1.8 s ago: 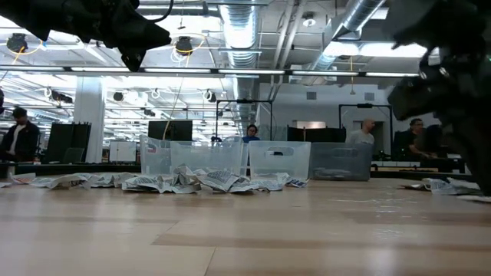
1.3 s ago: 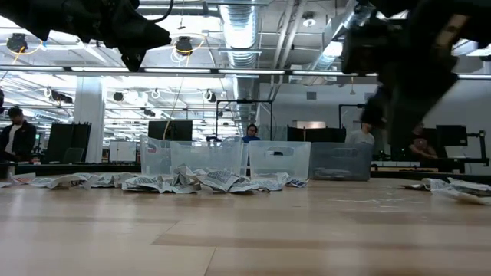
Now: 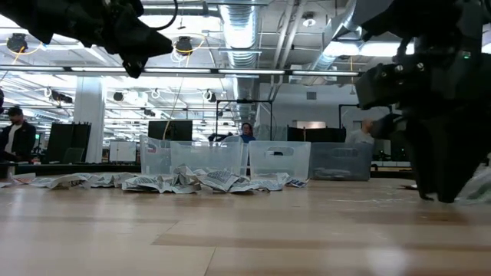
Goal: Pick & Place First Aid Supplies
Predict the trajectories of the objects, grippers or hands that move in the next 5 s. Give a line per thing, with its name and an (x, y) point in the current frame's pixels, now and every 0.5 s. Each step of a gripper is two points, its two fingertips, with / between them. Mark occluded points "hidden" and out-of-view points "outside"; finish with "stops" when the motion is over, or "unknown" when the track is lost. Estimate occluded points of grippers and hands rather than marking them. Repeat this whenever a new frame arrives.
flat white supply packet: (471, 189) (395, 149) (295, 84) (301, 97) (316, 139) (328, 172) stops
robot's left gripper: (171, 50)/(170, 45) (171, 50)/(170, 45) (172, 48)/(171, 43) (170, 48)/(169, 43) (172, 61)/(171, 56) (173, 59)/(172, 54) (172, 58)/(171, 52) (175, 60)/(173, 56) (178, 67)/(177, 63) stops
robot's right gripper: (458, 227)/(440, 223) (361, 167)/(361, 167) (270, 94)/(270, 94) (289, 104)/(290, 104) (310, 114)/(310, 114) (317, 118)/(319, 118) (323, 122)/(327, 121) (309, 120)/(309, 119) (395, 136)/(394, 137) (449, 146)/(448, 146) (461, 178)/(462, 177)

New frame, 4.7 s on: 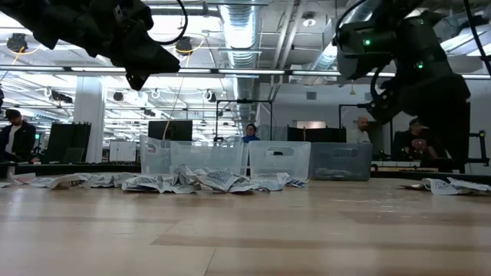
robot's right gripper: (465, 164)/(465, 163) (463, 178)/(464, 176) (454, 179)/(454, 178) (483, 192)/(483, 192) (454, 168)/(454, 168) (471, 168)/(470, 166) outside/(480, 177) outside (460, 160)/(460, 160) (482, 159)/(480, 156) outside

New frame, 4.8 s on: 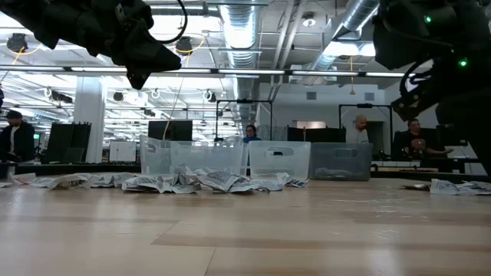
large white gauze packet: (476, 188) (476, 186) (476, 187) (476, 188) (475, 188) (474, 188) (474, 189) (455, 166) (403, 133) (315, 109) (264, 104)
robot's left gripper: (180, 66)/(179, 62) (180, 66)/(179, 62) (180, 66)/(179, 62) (180, 66)/(179, 62) (179, 66)/(179, 62) (179, 66)/(179, 62) (179, 66)/(179, 62) (179, 66)/(179, 62) (179, 61)/(178, 57) (171, 29)/(170, 24) (170, 28)/(169, 23)
robot's right gripper: outside outside (474, 163)/(474, 162) (479, 165)/(482, 161) outside outside outside (471, 165)/(471, 164) (397, 127)/(397, 127) (303, 105)/(303, 105) (268, 92)/(268, 92)

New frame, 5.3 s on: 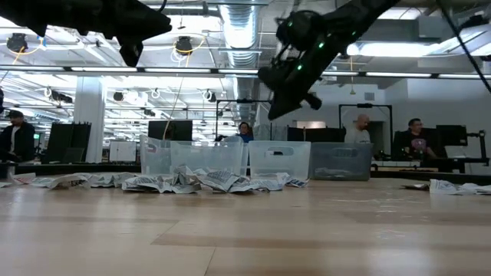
large white gauze packet: (262, 120) (265, 126) (268, 136) (269, 151) (270, 167) stops
robot's left gripper: (171, 28)/(170, 23) (171, 28)/(170, 22) (173, 34)/(172, 28) (177, 41)/(176, 36) stops
robot's right gripper: (269, 118)/(269, 118) (264, 125)/(267, 126) (274, 119)/(279, 120) (346, 126)/(347, 126) (387, 161)/(390, 159) (400, 168)/(403, 167) (406, 171)/(408, 170) (421, 202)/(422, 201) (357, 158)/(357, 158) (386, 155)/(389, 153) (412, 190)/(419, 186)

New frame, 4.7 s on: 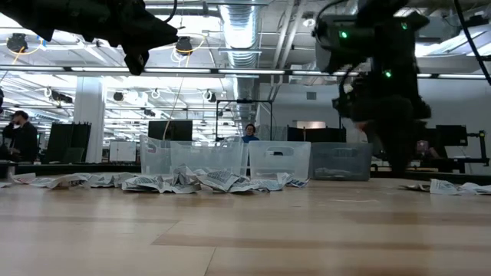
small square sachet: (417, 187) (419, 185) hidden hidden hidden (213, 4) (209, 2) (209, 2) (214, 37) (202, 90) (181, 168)
robot's left gripper: (177, 39)/(176, 33) (177, 38)/(176, 33) (177, 38)/(176, 33) (183, 32)/(180, 24) (205, 19)/(201, 2) (209, 6)/outside outside outside (211, 29)/(211, 29) (197, 90)/(197, 90) (193, 97)/(196, 96)
robot's right gripper: (395, 172)/(401, 169) (413, 190)/(414, 189) (326, 127)/(326, 127) (242, 20)/(242, 20) outside outside outside outside (256, 36)/(262, 49) (265, 56)/(272, 67) (270, 70)/(276, 79)

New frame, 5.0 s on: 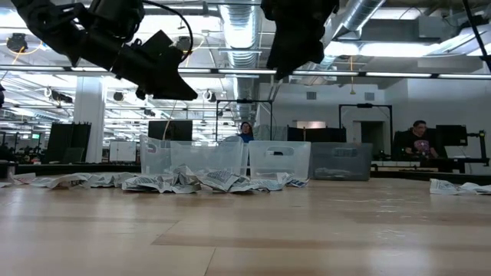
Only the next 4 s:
white printed wipe packet: (447, 187) (447, 187) (447, 187) (447, 188) (430, 179) (325, 106) (267, 57) (237, 24) (228, 18)
robot's left gripper: (193, 97)/(196, 96) (195, 94)/(198, 93) (197, 94)/(200, 92) (198, 94)/(200, 91) (198, 93)/(200, 91) (199, 93)/(201, 90) (205, 77)/(204, 72) (208, 50)/(206, 43) (207, 43)/(204, 35)
robot's right gripper: (270, 70)/(276, 79) (354, 90)/(353, 96) (406, 147)/(400, 148) (456, 189)/(443, 185) (431, 187)/(430, 187) (310, 108)/(310, 108) (250, 24)/(249, 26) (233, 16)/(231, 27) (221, 2)/(219, 13)

